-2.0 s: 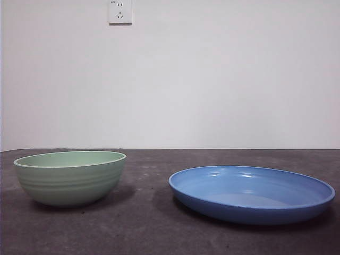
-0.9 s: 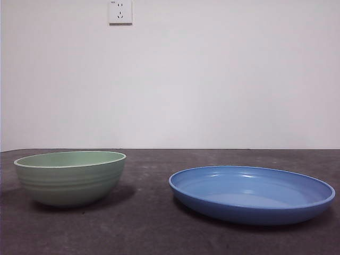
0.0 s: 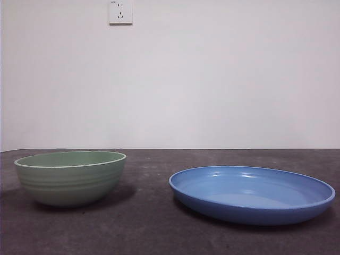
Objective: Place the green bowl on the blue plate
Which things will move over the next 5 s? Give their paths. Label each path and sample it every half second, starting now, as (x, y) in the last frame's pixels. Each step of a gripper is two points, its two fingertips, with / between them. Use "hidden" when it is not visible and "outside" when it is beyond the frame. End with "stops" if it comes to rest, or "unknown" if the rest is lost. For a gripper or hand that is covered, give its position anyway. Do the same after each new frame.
green bowl: (70, 178) (70, 178) (70, 178) (70, 178) (70, 178) (70, 178) (70, 178) (64, 175) (107, 129) (192, 135) (257, 159)
left gripper: outside outside (34, 15)/(74, 1) (22, 95)/(72, 49) (12, 152)/(67, 117) (8, 186)/(63, 157) (21, 187)/(48, 177) (21, 180)/(30, 178) (68, 129)/(74, 128) (152, 135)/(157, 133) (212, 158)/(217, 157)

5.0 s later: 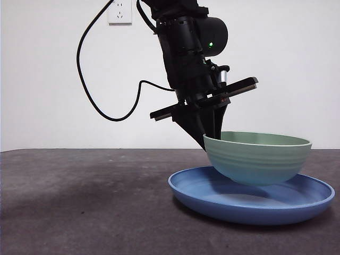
green bowl: (258, 158) (251, 175) stops
left gripper: (212, 158)/(218, 156) (204, 171)/(210, 169) (188, 167)/(230, 159) (166, 70)/(210, 47) outside outside outside outside outside outside outside
right gripper: outside outside outside outside outside outside (338, 28)/(339, 48) (335, 103)/(339, 119) (323, 158)/(337, 171) (302, 182)/(324, 191) (297, 191)/(307, 193)

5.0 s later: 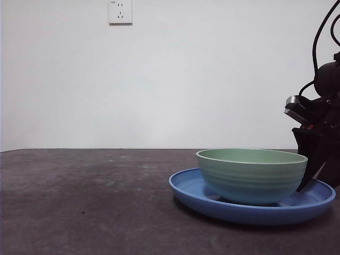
green bowl: (252, 176) (241, 174) (172, 149) (142, 178) (147, 178) stops
blue plate: (252, 195) (242, 193) (168, 170) (135, 200) (142, 199) stops
right gripper: (297, 191)/(307, 193) (289, 188)/(296, 191) (223, 164)/(228, 166) (198, 193)/(205, 194) (205, 174)/(229, 186) (229, 49)/(276, 81) outside outside outside outside outside

